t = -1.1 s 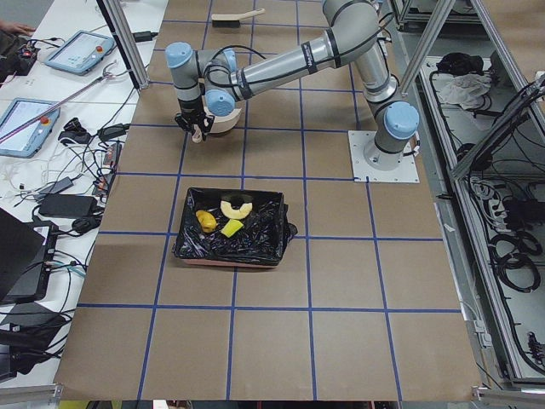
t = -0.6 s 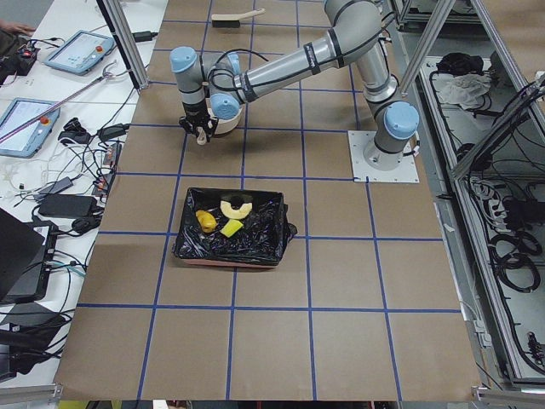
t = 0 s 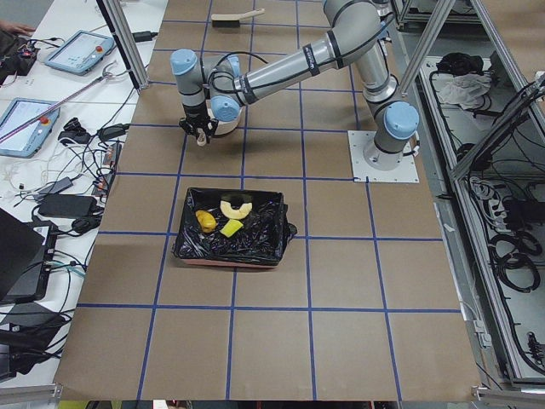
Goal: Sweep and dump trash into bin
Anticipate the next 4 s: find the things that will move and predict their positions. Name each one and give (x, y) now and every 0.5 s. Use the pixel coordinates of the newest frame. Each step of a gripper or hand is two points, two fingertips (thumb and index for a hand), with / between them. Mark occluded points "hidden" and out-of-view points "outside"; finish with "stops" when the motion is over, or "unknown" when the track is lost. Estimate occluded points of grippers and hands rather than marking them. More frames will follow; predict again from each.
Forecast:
human hand: (26, 26)/(35, 30) (26, 26)/(35, 30) (25, 17)/(35, 20) (23, 14)/(33, 19) (20, 24)/(30, 29) (18, 22)/(27, 27) (16, 19)/(24, 25) outside outside
robot's left gripper: (200, 142)/(208, 142) (199, 144)/(207, 144) (192, 141)/(213, 141) (185, 123)/(210, 124) (190, 96)/(216, 94) (214, 73)/(234, 62) (241, 64)/(249, 47) (252, 62)/(258, 45) (252, 63)/(257, 46)

